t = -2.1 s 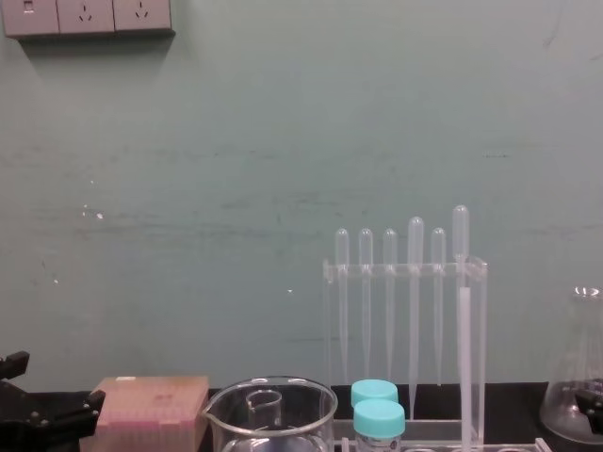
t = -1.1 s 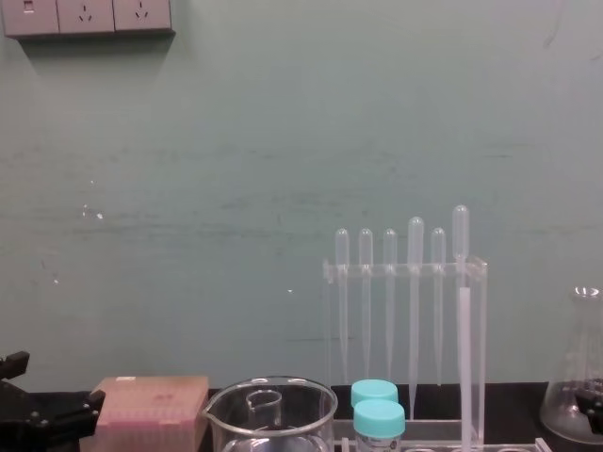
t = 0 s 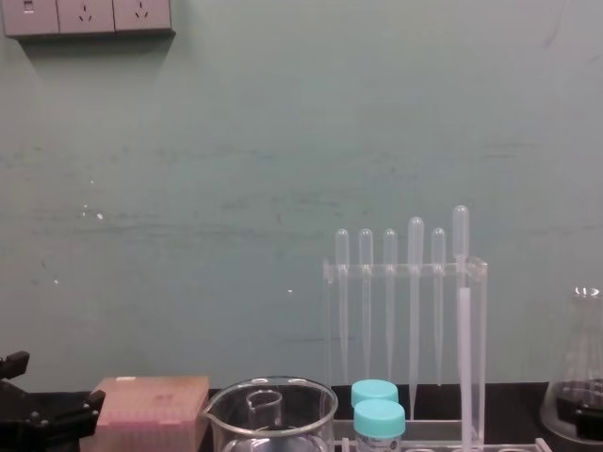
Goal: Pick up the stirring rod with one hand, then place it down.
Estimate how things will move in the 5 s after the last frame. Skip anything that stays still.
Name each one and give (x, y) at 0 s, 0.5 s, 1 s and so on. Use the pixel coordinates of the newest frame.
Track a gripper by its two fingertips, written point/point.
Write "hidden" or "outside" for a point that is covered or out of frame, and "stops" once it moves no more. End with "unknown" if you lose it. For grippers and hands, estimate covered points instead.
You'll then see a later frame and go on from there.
white stirring rod: (466, 422) (466, 422) (466, 422) (466, 422) (466, 422) (466, 422) (466, 422) (468, 406) (480, 319) (510, 199) (515, 195)
right black gripper: (561, 408)/(601, 370) (524, 415)/(572, 372) (453, 387)/(499, 340) (413, 371)/(460, 335) (412, 368)/(455, 337) (421, 363)/(448, 342) (435, 356)/(442, 349) (438, 338)/(445, 332) (455, 246)/(460, 243) (488, 130)/(491, 131) (490, 128)/(492, 130)

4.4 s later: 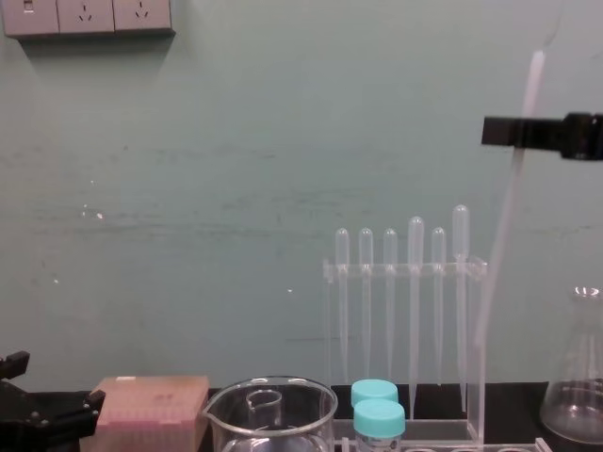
white stirring rod: (509, 200) (515, 194) (514, 200) (508, 205) (510, 211) (514, 212) (514, 214) (513, 216) (510, 232) (502, 289) (480, 319)
right black gripper: (487, 131)/(490, 132) (490, 127)/(493, 129) (488, 133)/(491, 134) (481, 139)/(484, 140) (483, 145)/(486, 146) (486, 146)/(489, 147) (486, 147)/(489, 148) (486, 150)/(488, 151) (481, 166)/(484, 166) (470, 222)/(474, 220) (451, 248)/(456, 245)

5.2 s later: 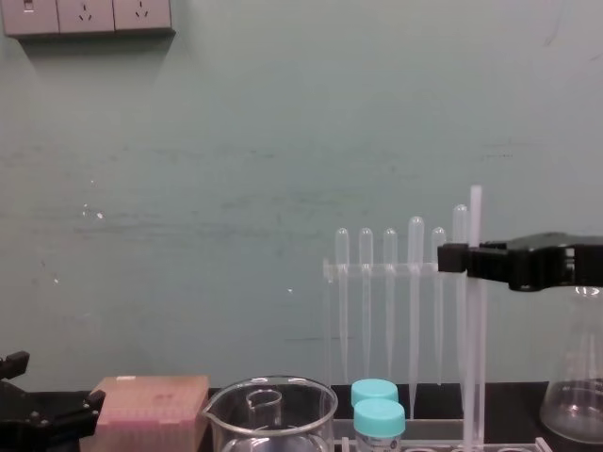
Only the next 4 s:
white stirring rod: (471, 331) (463, 359) (464, 396) (465, 409) (459, 410) (453, 413) (447, 416) stops
right black gripper: (443, 259)/(449, 255) (432, 289)/(438, 284) (431, 331)/(436, 326) (430, 342)/(435, 336) (424, 343)/(433, 335) (417, 347)/(438, 331) (408, 353)/(446, 327) (460, 365)/(491, 335) (570, 379)/(584, 347)

